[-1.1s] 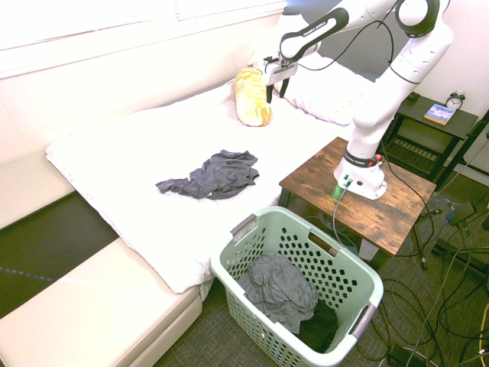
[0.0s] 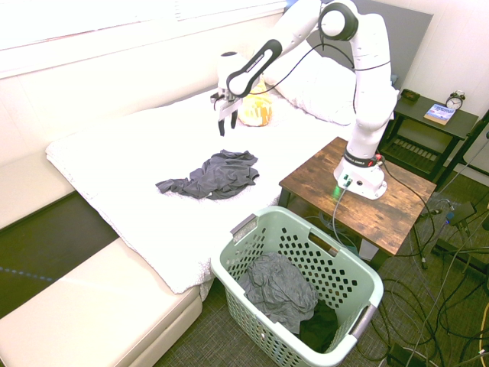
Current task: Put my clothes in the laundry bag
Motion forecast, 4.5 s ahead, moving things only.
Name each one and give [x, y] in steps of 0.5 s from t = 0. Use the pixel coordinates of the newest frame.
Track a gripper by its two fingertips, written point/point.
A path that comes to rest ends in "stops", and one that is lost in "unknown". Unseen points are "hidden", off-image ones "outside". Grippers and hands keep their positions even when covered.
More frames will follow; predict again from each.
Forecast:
dark gray garment: [215, 177] [215, 177] [215, 177] [215, 177] [215, 177] [215, 176] [232, 189] [259, 212] [303, 258] [285, 277]
robot gripper: [222, 135]/[233, 128] [219, 158]/[229, 150] [216, 180]/[224, 172] [217, 183]/[221, 178] [218, 180]/[221, 177] [217, 167]/[220, 165] [246, 181]/[248, 178] [290, 210]/[290, 207] [318, 225]/[318, 220] [308, 233]/[306, 215]

